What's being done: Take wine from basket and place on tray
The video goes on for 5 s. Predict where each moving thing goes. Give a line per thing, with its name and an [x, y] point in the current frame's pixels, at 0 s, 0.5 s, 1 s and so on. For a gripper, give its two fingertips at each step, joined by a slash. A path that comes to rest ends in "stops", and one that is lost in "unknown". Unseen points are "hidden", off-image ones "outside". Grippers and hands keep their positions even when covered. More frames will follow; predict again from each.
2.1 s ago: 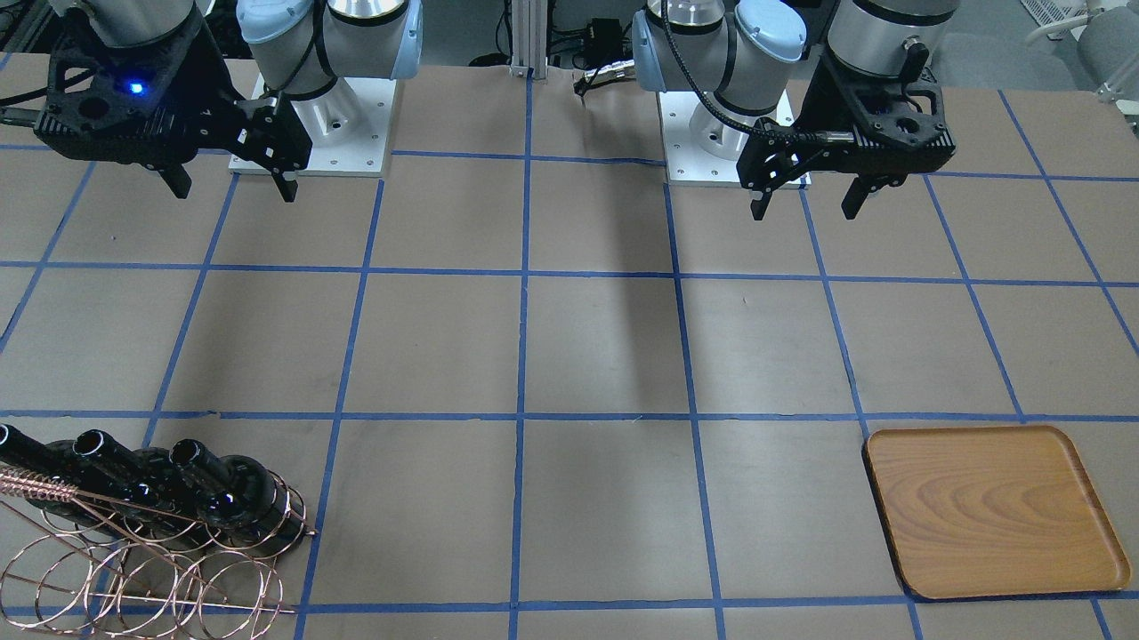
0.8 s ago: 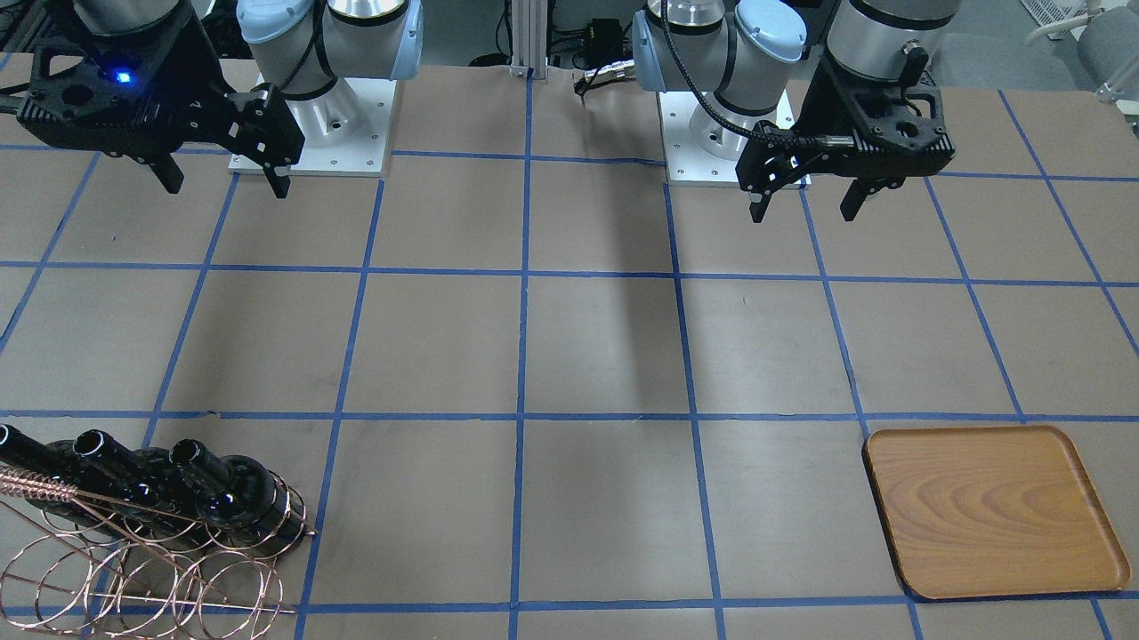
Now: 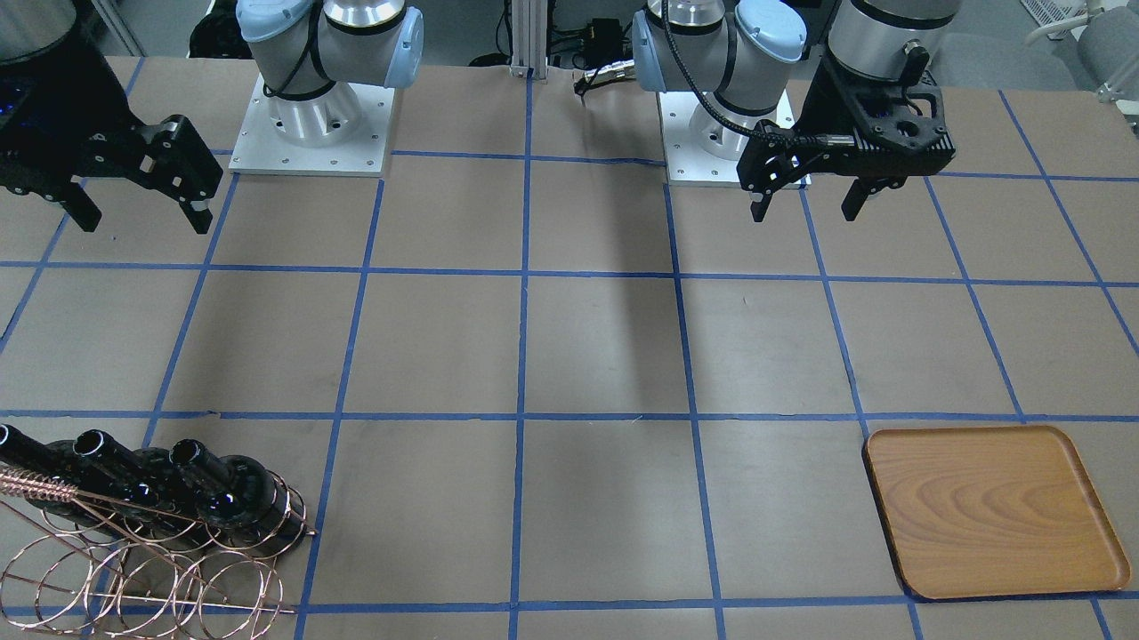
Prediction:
dark wine bottle: [151, 485] [151, 485] [151, 485] [151, 485] [151, 485] [150, 484] [147, 481] [143, 477] [150, 430] [162, 361] [227, 321]
robot's right gripper: [200, 235]/[96, 233] [147, 312]/[36, 317] [128, 405]/[26, 413] [130, 444]/[48, 451] [130, 452]/[69, 458] [137, 459]/[77, 465] [127, 461]/[85, 465] [112, 456]/[75, 459] [84, 392]/[44, 395] [96, 288]/[54, 291] [193, 255]/[154, 258]

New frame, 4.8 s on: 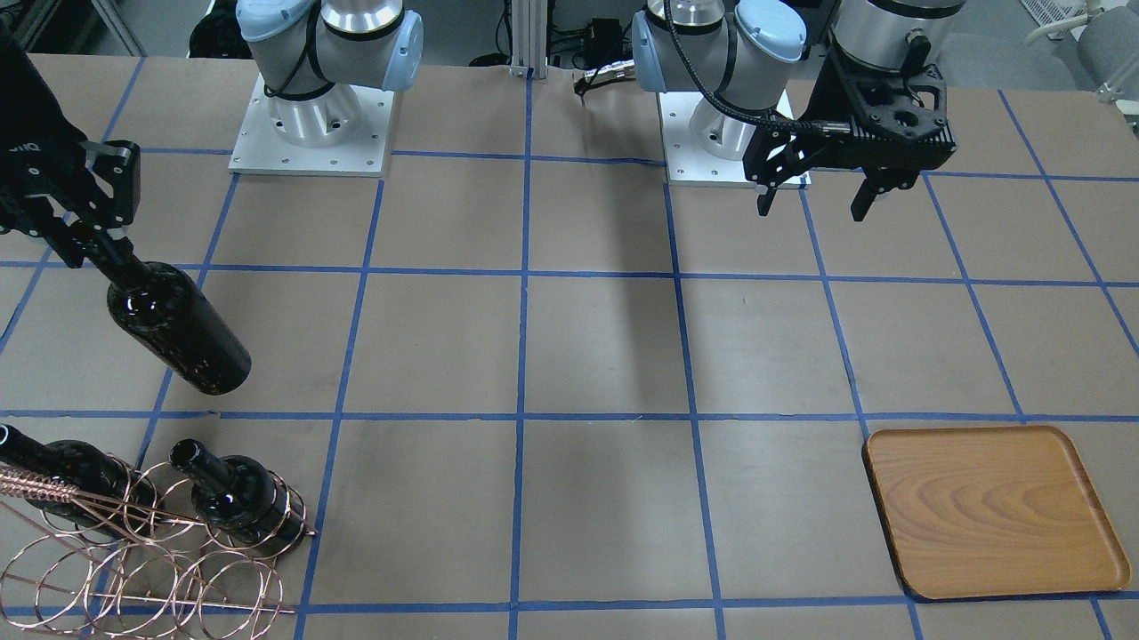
dark wine bottle: [169, 320] [309, 322] [448, 325] [501, 323] [523, 319] [541, 316] stops
robot's left gripper: [851, 215]/[765, 211] [897, 218]/[807, 210] [944, 221]/[853, 209] [982, 223]/[890, 207] [977, 223]/[886, 206] [966, 226]/[877, 207] [964, 226]/[875, 207] [964, 226]/[875, 207] [959, 218]/[873, 207] [866, 214]/[786, 212] [719, 223]/[638, 223]
robot's right gripper: [134, 261]/[94, 264] [287, 253]/[251, 255] [452, 273]/[420, 273] [550, 289]/[521, 288] [553, 283]/[525, 282] [551, 276]/[524, 274] [554, 274]/[527, 271] [576, 261]/[508, 256] [533, 258]/[447, 257] [353, 270]/[253, 270] [251, 259]/[150, 252]

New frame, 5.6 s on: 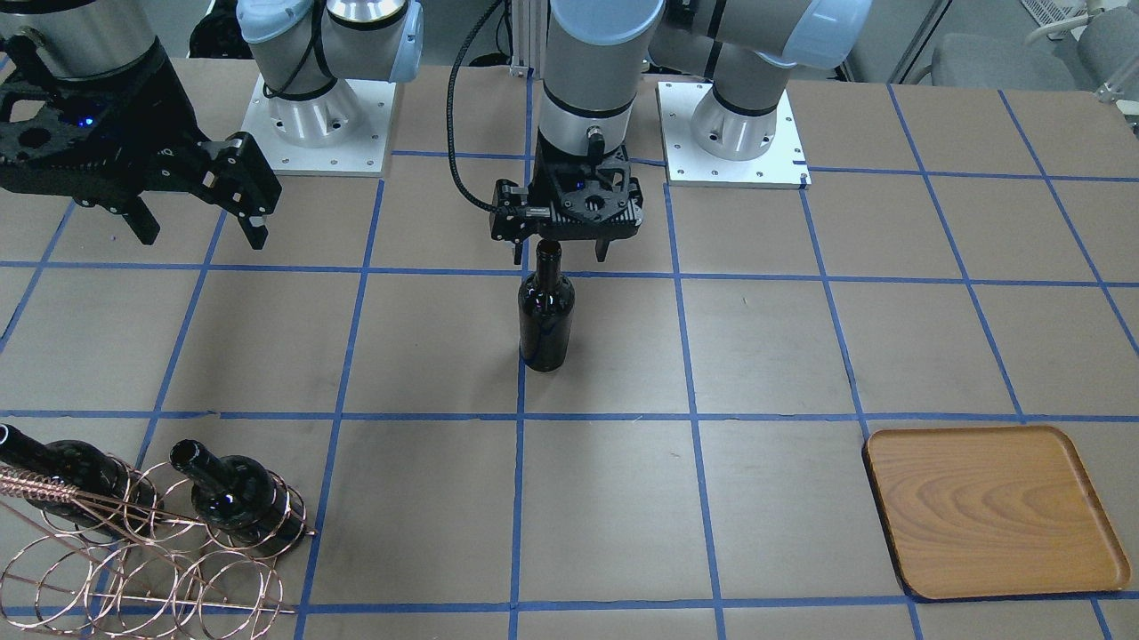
dark wine bottle: [545, 315] [544, 315] [543, 315] [543, 315] [586, 317] [653, 325] [789, 356] [925, 388] [1047, 422] [1055, 479] [1045, 482]
robot's left gripper: [596, 255]/[520, 258] [576, 260]/[505, 264] [570, 264]/[516, 267] [557, 268]/[531, 269] [574, 262]/[547, 262] [701, 259]/[671, 259] [899, 275]/[869, 276] [1040, 300]/[1010, 300] [1122, 365]/[1090, 366] [1137, 431]/[1107, 431] [1120, 450]/[1091, 450]
robot's right gripper: [263, 248]/[164, 243] [270, 247]/[173, 244] [270, 248]/[172, 245] [238, 243]/[137, 232] [264, 245]/[166, 240] [266, 244]/[165, 240] [264, 241]/[163, 238] [270, 239]/[170, 235] [284, 226]/[186, 225] [294, 215]/[200, 214] [288, 223]/[192, 223]

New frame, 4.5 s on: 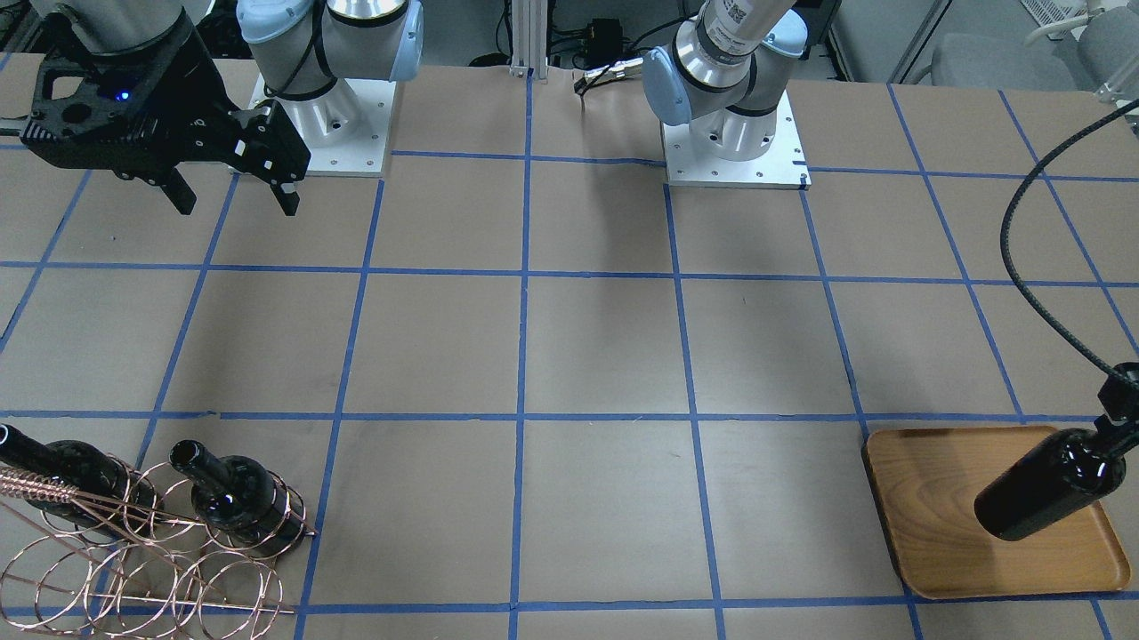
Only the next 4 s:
dark wine bottle: [1055, 480] [1045, 482] [1034, 484] [1024, 485] stops
robot's left gripper: [1137, 432]/[1107, 432] [1119, 450]/[1091, 450] [1111, 448]/[1083, 448] [1105, 447]/[1077, 448] [1102, 444]/[1073, 445] outside/[1076, 420] [1072, 341]/[994, 345] [842, 293]/[758, 299] [808, 261]/[720, 267]

